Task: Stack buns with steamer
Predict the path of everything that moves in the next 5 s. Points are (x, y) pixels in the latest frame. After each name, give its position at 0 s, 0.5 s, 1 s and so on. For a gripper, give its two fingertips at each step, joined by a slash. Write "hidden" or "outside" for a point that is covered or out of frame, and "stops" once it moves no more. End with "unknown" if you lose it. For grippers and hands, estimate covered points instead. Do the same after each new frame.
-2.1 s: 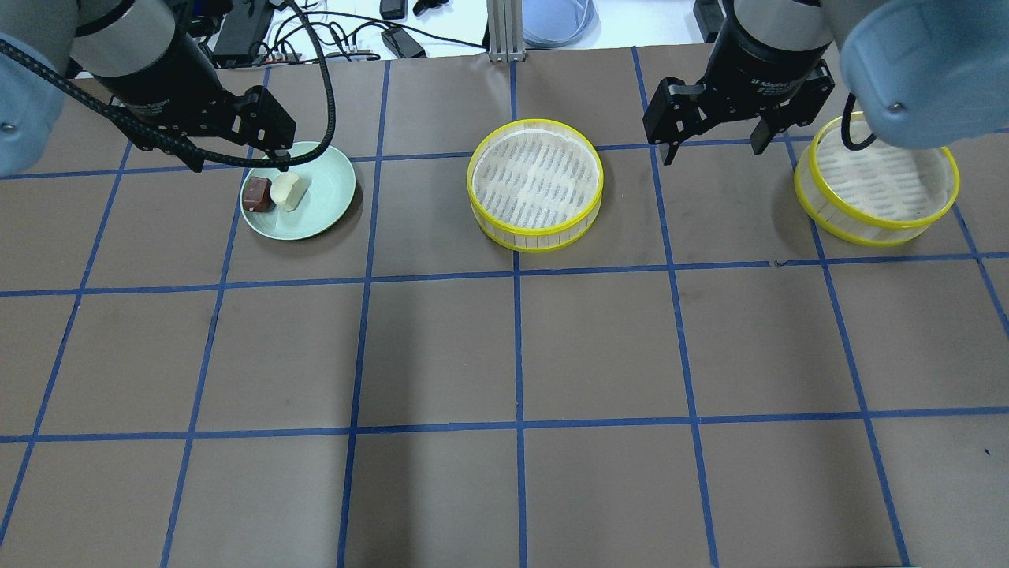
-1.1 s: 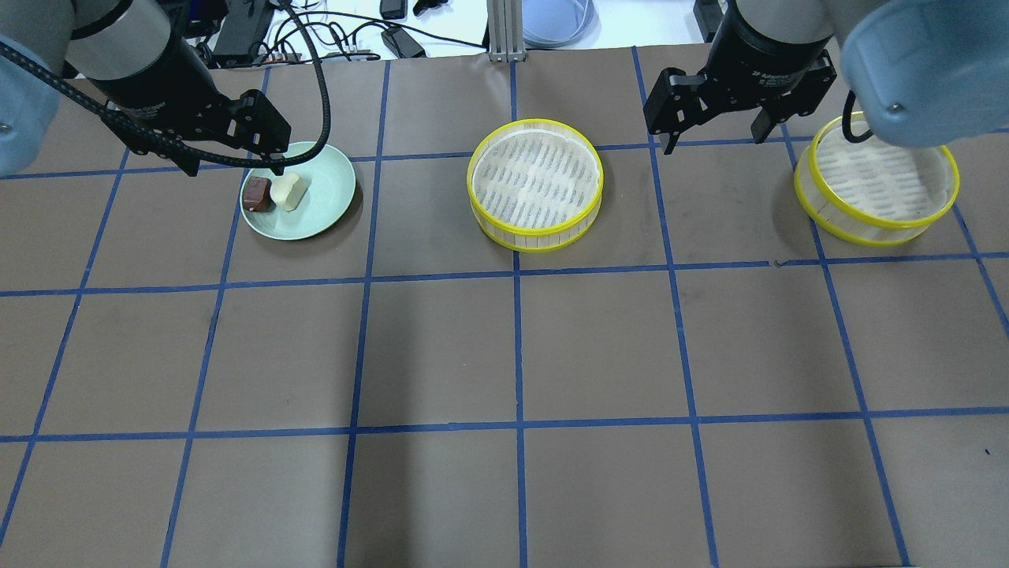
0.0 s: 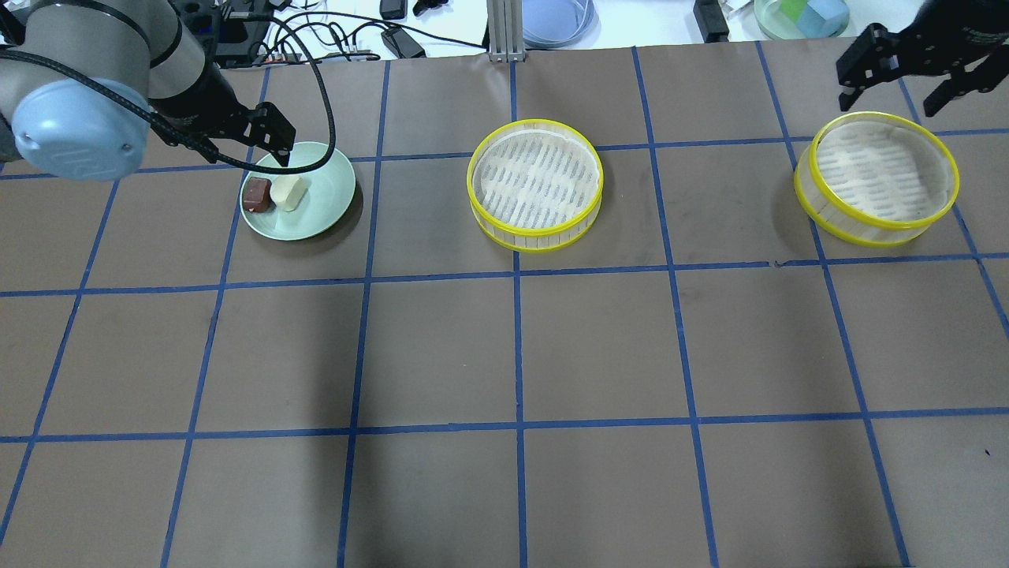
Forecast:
white bun: (288, 191) (288, 191) (288, 191) (288, 186) (288, 175) (288, 165) (372, 122) (450, 125) (492, 150) (498, 167) (500, 180)
yellow-rimmed steamer basket: (877, 180) (877, 180) (877, 180) (877, 180) (877, 180) (877, 180) (890, 193) (898, 176) (890, 151) (824, 129) (738, 108)
robot's left gripper: (226, 161)/(289, 164) (234, 163)/(287, 171) (256, 159)/(298, 169) (272, 171)/(308, 178) (288, 180)/(303, 183) (295, 145)/(300, 146) (372, 107)/(377, 106) (465, 117)/(469, 116) (497, 144)/(500, 143) (487, 166)/(516, 152) (463, 149)/(512, 128)
robot's right gripper: (866, 105)/(942, 110) (923, 125)/(988, 126) (924, 158)/(981, 155) (928, 168)/(973, 164) (929, 175)/(969, 170) (937, 180)/(960, 176) (958, 175)/(964, 174) (977, 158)/(983, 157) (963, 138)/(969, 138) (879, 122)/(885, 122) (824, 108)/(831, 109)

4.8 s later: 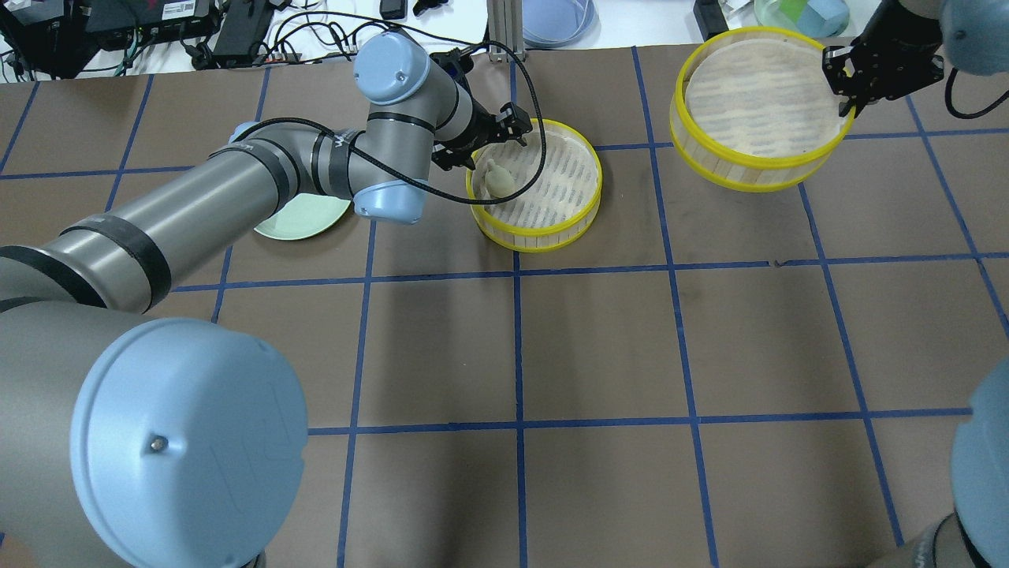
brown bun: hidden (257, 194) (257, 194) (257, 194) (257, 194) (257, 194) (257, 197) (257, 194) (259, 165) (271, 141) (253, 125)
yellow-rimmed steamer basket: (761, 110) (708, 106) (629, 108) (579, 131) (533, 153) stops
robot's left gripper: (478, 162)/(521, 141) (406, 127)/(458, 110) (263, 126)/(317, 128) (232, 161)/(284, 165) (238, 178)/(285, 181) (243, 180)/(284, 182) (251, 184)/(281, 185) (261, 181)/(268, 181) (258, 152)/(265, 152) (276, 124)/(281, 123) (256, 104)/(261, 103)
robot's right gripper: (845, 112)/(852, 113) (797, 106)/(804, 107) (707, 120)/(713, 121) (622, 153)/(628, 155) (601, 171)/(607, 173) stops

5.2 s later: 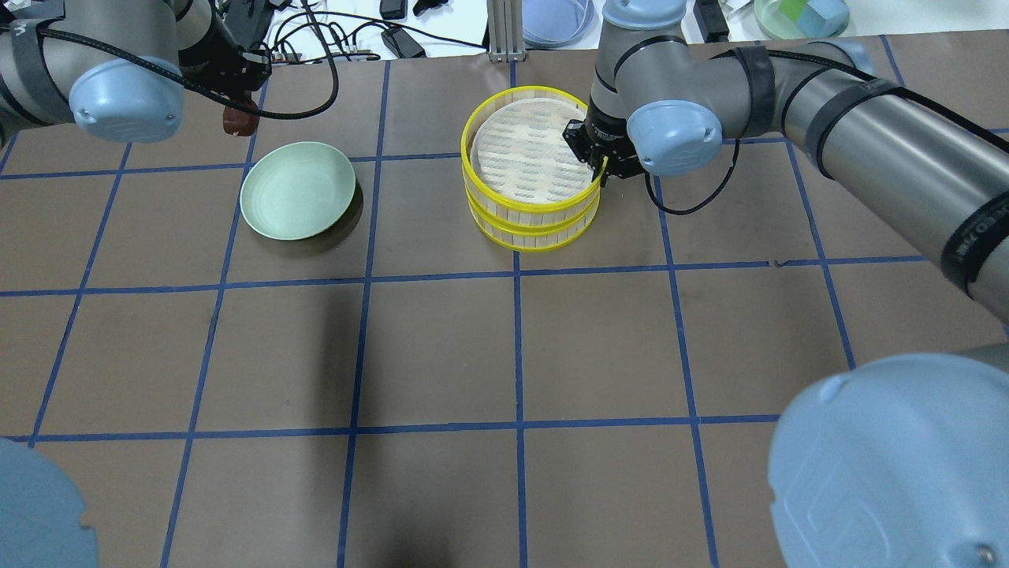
brown bun: (240, 118) (238, 122) (245, 121) (272, 111) (330, 108) (425, 119) (479, 130) (494, 142) stops
robot's left gripper: (242, 100)/(248, 100) (238, 107)/(244, 107) (239, 107)/(245, 107) (251, 99)/(257, 98) (366, 87)/(371, 85) (440, 108)/(445, 105) (473, 115)/(477, 113) (490, 124)/(496, 120) (469, 122)/(507, 101) (361, 103)/(423, 89) (246, 131)/(322, 129)
robot's right gripper: (598, 180)/(603, 182) (598, 181)/(603, 183) (584, 168)/(619, 182) (604, 124)/(667, 142) (690, 128)/(787, 131) (700, 130)/(798, 125) (725, 118)/(815, 112) (731, 114)/(820, 103) (742, 117)/(833, 104) (746, 115)/(838, 100) (723, 109)/(816, 94)

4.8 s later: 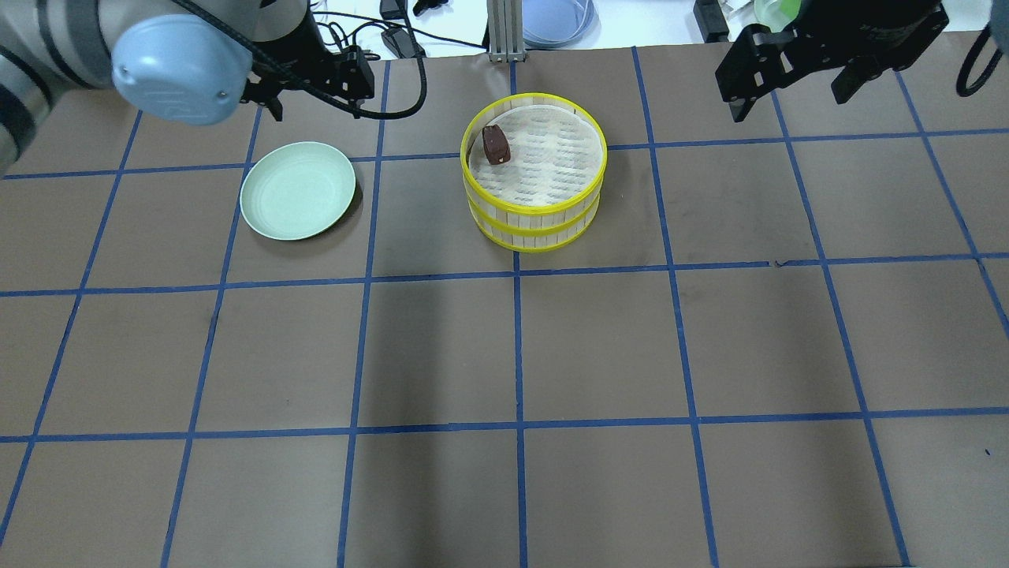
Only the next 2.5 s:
robot's left gripper: (284, 116)/(355, 113) (229, 146)/(308, 142) (229, 163)/(308, 155) (225, 170)/(304, 163) stops
robot's right gripper: (737, 112)/(830, 97) (705, 106)/(797, 95) (693, 108)/(783, 103) (686, 111)/(776, 107) stops

